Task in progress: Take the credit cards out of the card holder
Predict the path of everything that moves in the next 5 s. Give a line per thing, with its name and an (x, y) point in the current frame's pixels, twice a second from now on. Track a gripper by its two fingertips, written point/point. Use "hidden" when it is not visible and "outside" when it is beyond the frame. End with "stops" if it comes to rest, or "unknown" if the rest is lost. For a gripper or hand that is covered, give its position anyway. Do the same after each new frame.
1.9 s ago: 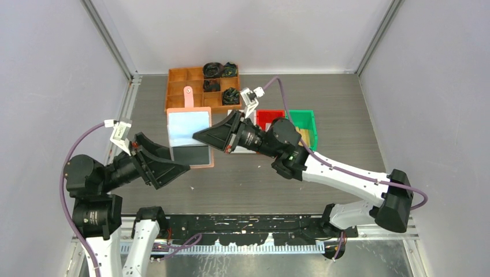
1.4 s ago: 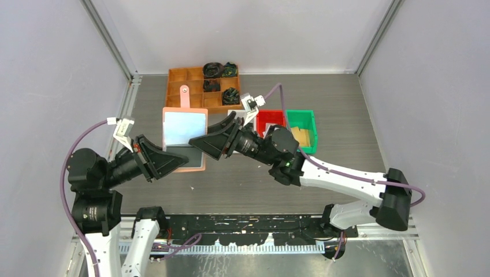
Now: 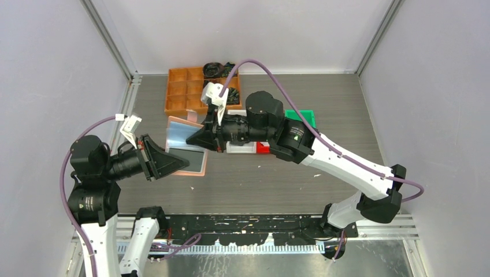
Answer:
pink card holder with clear sleeves: (188, 145) (191, 142) (192, 137) (192, 134) (194, 146) (193, 149) (197, 142) (198, 138) (195, 140) (193, 144) (195, 154)
black credit card: (187, 161) (185, 155) (181, 147) (179, 143) (180, 151) (178, 154) (181, 144) (182, 139) (180, 141) (180, 146) (183, 155)
left gripper: (190, 163)/(188, 165) (188, 162)/(186, 165) (186, 153)/(184, 156) (183, 148)/(181, 151) (183, 157)/(181, 160) (189, 167)/(187, 169) (189, 163)/(187, 165) (188, 158)/(185, 161) (186, 153)/(184, 155) (184, 153)/(182, 156) (186, 160)/(184, 163)
right gripper: (186, 140)/(188, 142) (193, 138)/(194, 140) (196, 135)/(197, 137) (204, 131)/(205, 134) (198, 142)/(200, 144) (196, 145)/(198, 147) (204, 137)/(205, 139) (205, 134)/(207, 136) (203, 135)/(204, 137) (225, 123)/(220, 130) (242, 107)/(233, 125)

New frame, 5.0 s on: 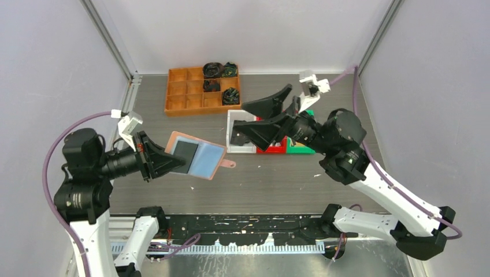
pink card holder with clear sleeves: (195, 156) (198, 167) (200, 171) (196, 171) (195, 163) (191, 154) (190, 150) (189, 149) stops
black credit card: (184, 157) (187, 167) (187, 171) (184, 170) (184, 162) (182, 153) (181, 151) (179, 150) (178, 148) (180, 148) (185, 148)
left gripper: (187, 161)/(185, 165) (189, 171)/(187, 174) (190, 176)/(187, 179) (192, 181)/(189, 183) (192, 167)/(189, 169) (188, 157)/(186, 160) (187, 155)/(185, 158) stops
right gripper: (241, 106)/(233, 125) (202, 146)/(202, 164) (191, 163)/(191, 168) (188, 164)/(188, 168) (194, 155)/(193, 162) (205, 141)/(207, 150) (188, 159)/(188, 164) (187, 154)/(187, 158) (185, 149)/(186, 152) (186, 146)/(188, 149) (195, 148)/(196, 151)

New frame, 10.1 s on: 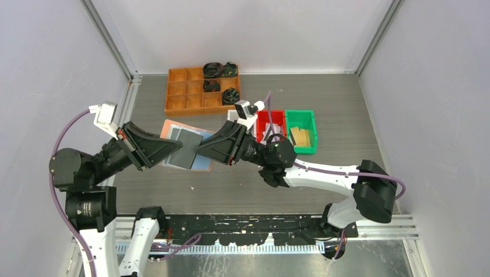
black credit card: (185, 149) (184, 151) (188, 152) (189, 154) (189, 154) (191, 154) (194, 154) (208, 148) (232, 136) (238, 133) (241, 132)
right gripper: (194, 149)/(194, 152) (190, 149)/(191, 152) (194, 151)/(195, 155) (199, 155)/(200, 158) (200, 155)/(201, 158) (200, 155)/(201, 158) (200, 155)/(201, 158) (212, 149)/(213, 152) (235, 137)/(236, 140) (240, 132)/(242, 134) (242, 129)/(246, 129)

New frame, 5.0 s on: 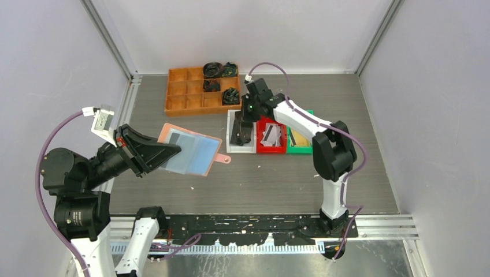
pink card holder with clear sleeves: (189, 150) (189, 150) (190, 152) (192, 154) (194, 157) (195, 160) (194, 160) (192, 159) (194, 160) stops
dark grey credit card: (178, 152) (178, 153) (178, 153) (178, 155) (179, 158) stops
left gripper: (182, 148)/(180, 151) (182, 148)/(180, 151) (182, 150)/(180, 153) (183, 152)/(181, 155) (184, 155)/(181, 157) stops
right gripper: (243, 129)/(246, 129) (237, 123)/(241, 125) (228, 110)/(237, 114) (216, 124)/(221, 127) (203, 137)/(206, 141) (192, 150)/(192, 154) (207, 141)/(207, 157) (211, 132)/(210, 155) (197, 151)/(194, 158) (191, 157)/(189, 162) (188, 155)/(188, 158)

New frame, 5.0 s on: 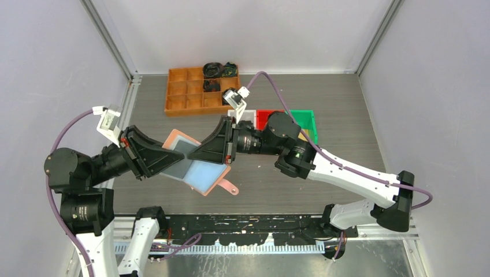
pink card holder with clear sleeves: (195, 162) (201, 163) (201, 164) (201, 165) (201, 167) (204, 170) (207, 174) stops
dark grey credit card: (181, 159) (187, 159) (188, 161) (188, 163) (188, 164) (192, 169) (196, 173) (197, 174) (197, 173) (197, 175) (196, 177)
left gripper: (185, 156)/(183, 158) (185, 154)/(183, 157) (185, 154)/(183, 157) (185, 155)/(183, 158) (185, 156)/(183, 159) (185, 162)/(183, 165) (185, 168)/(183, 170) (186, 171)/(184, 174) (187, 171)/(185, 174) (186, 170)/(184, 173) (187, 176)/(185, 179)
right gripper: (188, 155)/(188, 158) (195, 156)/(195, 159) (195, 156)/(195, 159) (193, 156)/(193, 159) (190, 156)/(190, 159) (195, 161)/(194, 164) (200, 165)/(199, 168) (199, 166)/(199, 169) stops

